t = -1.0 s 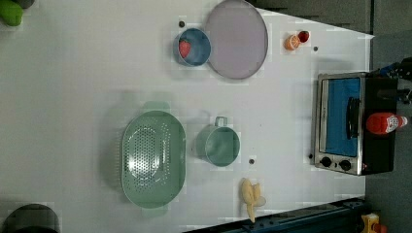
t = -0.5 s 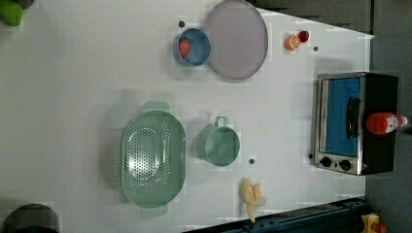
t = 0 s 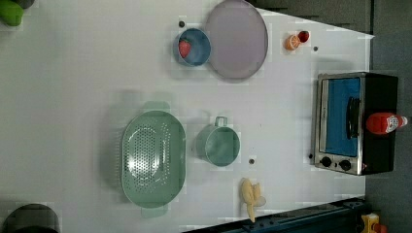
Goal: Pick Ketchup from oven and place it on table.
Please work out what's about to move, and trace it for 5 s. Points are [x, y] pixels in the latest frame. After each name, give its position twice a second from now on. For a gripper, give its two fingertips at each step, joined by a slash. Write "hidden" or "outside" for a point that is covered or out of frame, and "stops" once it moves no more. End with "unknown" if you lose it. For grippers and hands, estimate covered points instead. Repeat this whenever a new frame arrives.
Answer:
red ketchup bottle: [385, 123] [385, 123] [385, 123] [385, 125] [384, 125] [389, 123] [404, 116] [409, 94] [372, 94] [326, 101] [286, 111]
black robot gripper: outside outside [400, 107]/[397, 134] [390, 109]/[390, 139] [383, 112]/[386, 139] [388, 111]/[391, 136] outside outside outside outside [270, 113]/[292, 128]

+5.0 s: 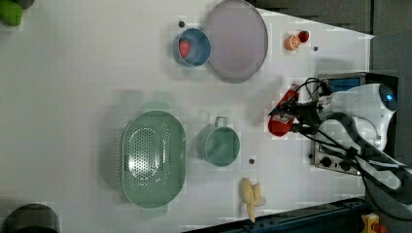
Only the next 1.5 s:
red ketchup bottle: [284, 113] [273, 122] stops
black robot gripper: [268, 115]/[290, 129] [263, 117]/[281, 135] [312, 68]/[327, 93] outside

